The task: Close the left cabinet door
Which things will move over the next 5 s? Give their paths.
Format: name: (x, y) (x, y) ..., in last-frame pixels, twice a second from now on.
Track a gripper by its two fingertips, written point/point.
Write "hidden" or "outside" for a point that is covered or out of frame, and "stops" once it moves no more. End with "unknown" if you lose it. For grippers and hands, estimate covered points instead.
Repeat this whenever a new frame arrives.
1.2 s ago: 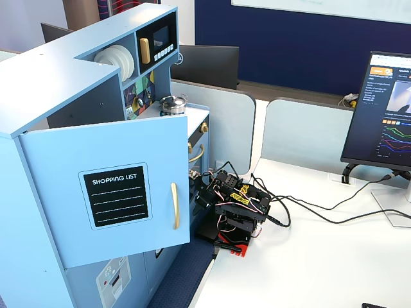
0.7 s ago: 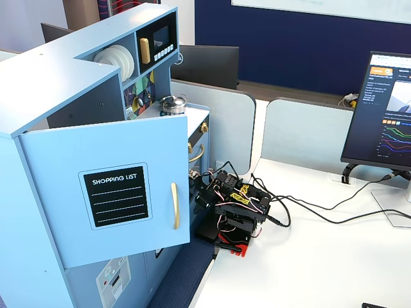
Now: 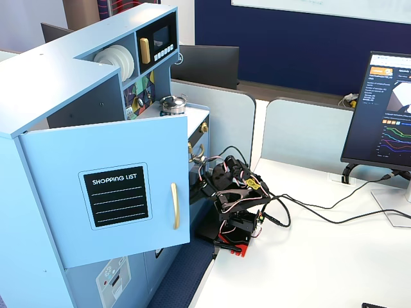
blue cabinet door with shopping list: (113, 191) (113, 191) (113, 191) (113, 191) (112, 189) (111, 185) (106, 180) (96, 173) (87, 168) (82, 167) (82, 167)
black robot gripper: (182, 206)/(185, 207) (181, 193)/(190, 194) (200, 200)/(211, 203) (214, 219)/(225, 223) (204, 232)/(215, 235) (180, 236)/(190, 240) (154, 227)/(164, 233) (128, 200)/(134, 207) (115, 180)/(119, 187) (115, 169)/(118, 176) (137, 169)/(138, 176)

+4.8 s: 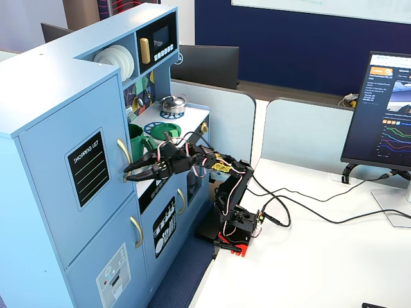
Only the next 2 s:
black robot gripper: (123, 171)/(126, 178) (157, 165)/(157, 172) (178, 190)/(179, 192) (193, 212)/(195, 214) (193, 214)/(195, 216)

